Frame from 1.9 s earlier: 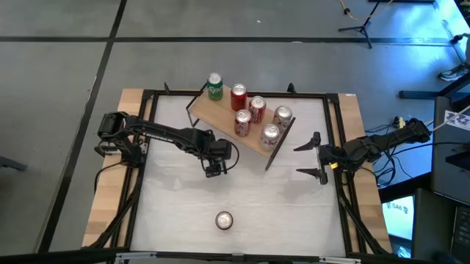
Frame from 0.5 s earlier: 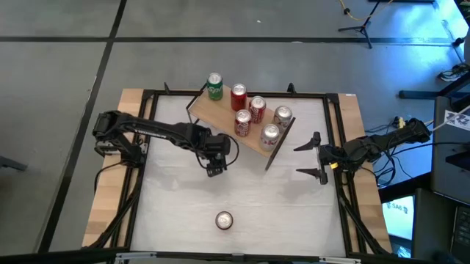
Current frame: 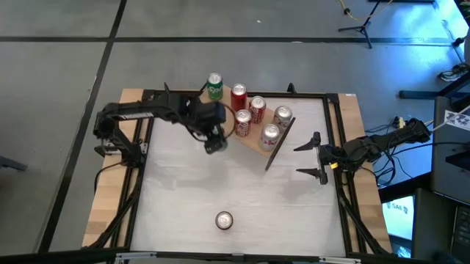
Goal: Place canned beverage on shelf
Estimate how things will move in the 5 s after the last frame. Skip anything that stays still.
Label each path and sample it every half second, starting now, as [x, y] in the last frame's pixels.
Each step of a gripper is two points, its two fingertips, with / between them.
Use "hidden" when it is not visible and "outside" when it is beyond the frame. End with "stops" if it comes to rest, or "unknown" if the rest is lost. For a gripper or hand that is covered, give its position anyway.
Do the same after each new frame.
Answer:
green soda can: [219, 142] [211, 116] [203, 100] stops
robot's left gripper: [214, 128]/[220, 140] [203, 104]/[211, 115] [196, 89]/[204, 100] [201, 94]/[208, 104] [201, 92]/[208, 103] [201, 93]/[208, 104] [201, 92]/[208, 104] [200, 92]/[208, 105] [200, 92]/[209, 106] [198, 90]/[207, 105] [191, 86]/[201, 101]
robot's right gripper: [296, 170]/[293, 151] [300, 172]/[295, 153] [307, 168]/[303, 148] [305, 170]/[301, 151] [300, 170]/[297, 152] [297, 161]/[296, 144] [296, 164]/[294, 146] stops

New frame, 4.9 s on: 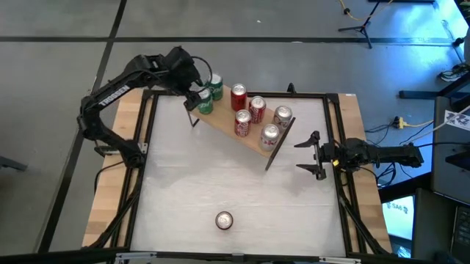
robot's left gripper: [192, 87]/[202, 102] [189, 95]/[199, 110] [211, 133]/[216, 153] [222, 176]/[228, 199] [224, 199]/[231, 221] [223, 209]/[230, 230] [224, 210]/[233, 229] [222, 214]/[233, 231] [218, 212]/[231, 228] [210, 210]/[224, 224] [208, 204]/[221, 216]

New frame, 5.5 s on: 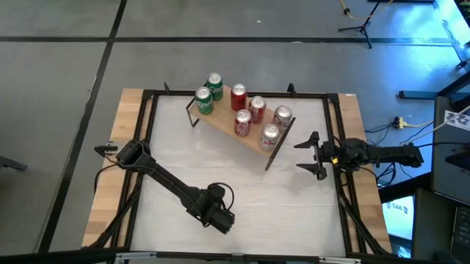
red soda can: hidden hidden hidden hidden hidden hidden [229, 133] [227, 128] [222, 122] [219, 117] [222, 114]
robot's left gripper: [207, 205]/[222, 214] [207, 206]/[219, 213] [212, 200]/[223, 211] [218, 172]/[225, 186] [229, 142]/[233, 156] [229, 135]/[232, 150] [224, 125]/[228, 139] [223, 119]/[226, 133] [216, 116]/[220, 129] [214, 109]/[216, 123] [220, 106]/[222, 119]

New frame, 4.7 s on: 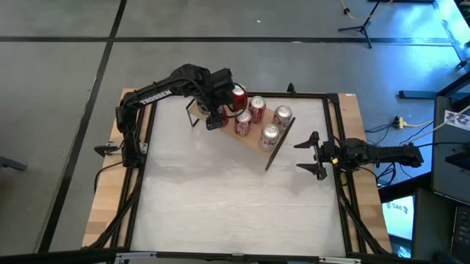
robot's left gripper: [217, 108]/[220, 121] [220, 107]/[223, 119] [222, 104]/[225, 118] [221, 104]/[224, 118] [220, 103]/[224, 117] [220, 102]/[224, 119] [220, 101]/[224, 118] [221, 100]/[225, 117] [221, 101]/[225, 118] [223, 102]/[226, 115] [226, 103]/[226, 117]

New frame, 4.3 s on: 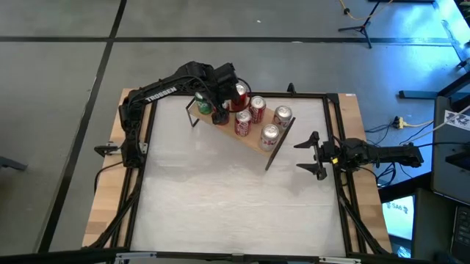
robot's left gripper: [223, 101]/[226, 116] [225, 103]/[226, 116] [228, 103]/[225, 117] [228, 102]/[225, 117] [228, 102]/[225, 117] [227, 99]/[225, 117] [226, 97]/[223, 115] [221, 92]/[220, 111] [215, 91]/[214, 111] [221, 91]/[220, 111] [202, 99]/[203, 118]

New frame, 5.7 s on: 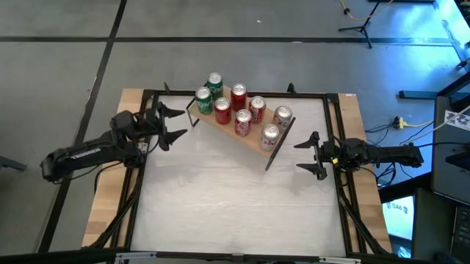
robot's left gripper: [186, 112]/[188, 129] [185, 112]/[189, 128] [186, 118]/[190, 135] [191, 127]/[193, 144] [192, 135]/[194, 150] [191, 139]/[193, 154] [191, 139]/[192, 154] [188, 132]/[190, 150] [185, 129]/[188, 147] [187, 135]/[187, 153] [187, 136]/[187, 154]

